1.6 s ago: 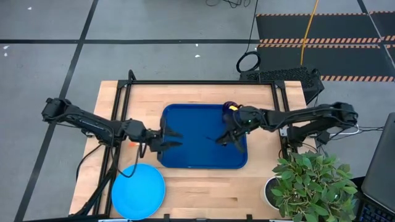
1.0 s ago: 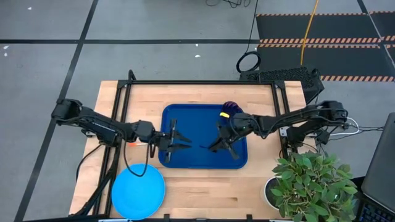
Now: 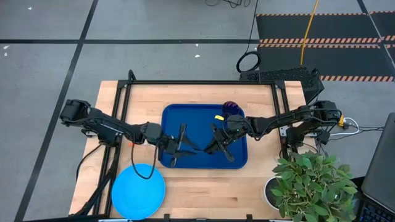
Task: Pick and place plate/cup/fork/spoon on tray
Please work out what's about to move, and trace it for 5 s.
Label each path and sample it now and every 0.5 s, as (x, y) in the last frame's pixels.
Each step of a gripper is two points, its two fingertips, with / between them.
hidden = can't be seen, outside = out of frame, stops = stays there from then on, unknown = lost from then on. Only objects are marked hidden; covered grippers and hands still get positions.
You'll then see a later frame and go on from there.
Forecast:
metal spoon: (207, 150) (206, 149) (203, 147) (189, 142) (180, 138) stops
robot's left gripper: (200, 149)/(198, 155) (198, 152)/(198, 153) (197, 152)/(197, 152) (192, 144)/(192, 144) (184, 143)/(184, 144) (184, 144)/(184, 145) (183, 146)/(183, 150) (180, 147)/(181, 153) (176, 132)/(178, 137) (174, 151)/(174, 156) (161, 166)/(158, 171)
robot's right gripper: (204, 151)/(204, 151) (204, 151)/(204, 151) (203, 145)/(202, 136) (206, 136)/(207, 124) (209, 134)/(210, 122) (209, 134)/(210, 123) (209, 134)/(210, 123) (209, 132)/(210, 120) (210, 133)/(212, 122) stops

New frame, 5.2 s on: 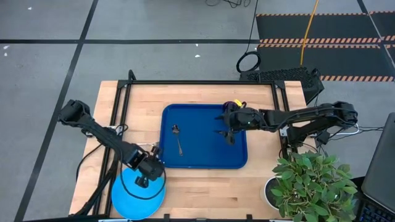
light blue plate: (138, 192) (139, 191) (144, 190) (148, 189) (145, 187) (144, 187) (143, 189) (141, 195) (153, 196) (170, 168) (187, 139)
robot's left gripper: (160, 168)/(157, 173) (155, 167)/(153, 172) (153, 165)/(150, 169) (150, 163)/(148, 168) (145, 159)/(143, 164) (147, 155)/(146, 160) (146, 160)/(144, 165) (144, 168)/(144, 169) (153, 169)/(153, 169) (172, 140)/(172, 140) (174, 115)/(174, 115)

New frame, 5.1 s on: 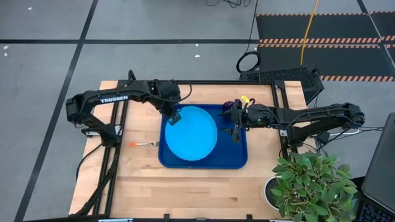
light blue plate: (191, 133) (196, 140) (199, 141) (202, 142) stops
robot's left gripper: (176, 115)/(176, 115) (185, 119)/(185, 119) (188, 120)/(189, 121) (191, 117)/(192, 119) (178, 120)/(178, 122) (174, 126)/(174, 129) (173, 132)/(173, 135) stops
robot's right gripper: (218, 127)/(219, 115) (218, 127)/(219, 116) (219, 129)/(221, 117) (222, 131)/(224, 120) (226, 140)/(227, 129) (220, 145)/(221, 134) (220, 143)/(221, 133) (223, 144)/(224, 133) (224, 140)/(225, 129) (224, 136)/(226, 126) (223, 136)/(225, 125)

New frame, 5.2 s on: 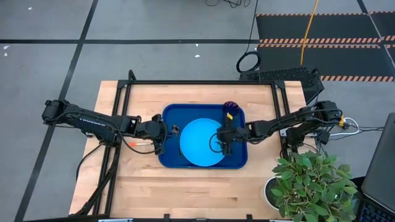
robot's right gripper: (215, 141)/(216, 131) (217, 167)/(214, 156) (218, 165)/(215, 154) (218, 162)/(216, 151) (221, 160)/(219, 149) (221, 153)/(220, 142) (211, 156)/(210, 145) (214, 149)/(212, 139) (220, 147)/(218, 138) (222, 144)/(220, 134) (218, 144)/(217, 134)

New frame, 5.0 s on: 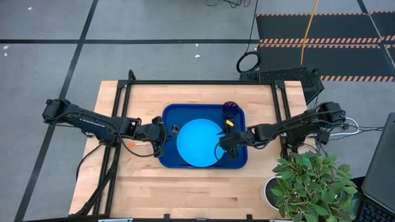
robot's left gripper: (173, 137)/(173, 140) (173, 136)/(173, 139) (173, 136)/(173, 139) (171, 137)/(171, 140) (171, 138)/(171, 141) (171, 138)/(171, 141) (171, 138)/(171, 140) (171, 138)/(171, 141) (157, 141)/(158, 144) (152, 143)/(153, 145) (145, 142)/(146, 150)
robot's right gripper: (218, 144)/(217, 134) (204, 142)/(203, 139) (203, 144)/(203, 144) (205, 141)/(205, 141) (207, 138)/(207, 138) (210, 139)/(210, 139) (210, 142)/(210, 142) (209, 140)/(208, 139) (209, 140)/(209, 138) (215, 142)/(215, 140) (213, 142)/(213, 140)

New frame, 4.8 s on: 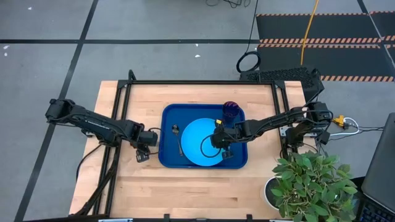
orange-handled fork: (143, 144) (143, 144) (143, 144) (143, 147) (140, 150) (147, 148) (175, 141) stops
robot's left gripper: (145, 145)/(146, 151) (144, 140)/(146, 148) (143, 140)/(145, 148) (146, 145)/(146, 145) (144, 151)/(144, 151) (150, 144)/(150, 144) (178, 137)/(178, 137) (176, 139)/(176, 139) (179, 139)/(179, 139) (180, 137)/(180, 138) (174, 142)/(174, 142)

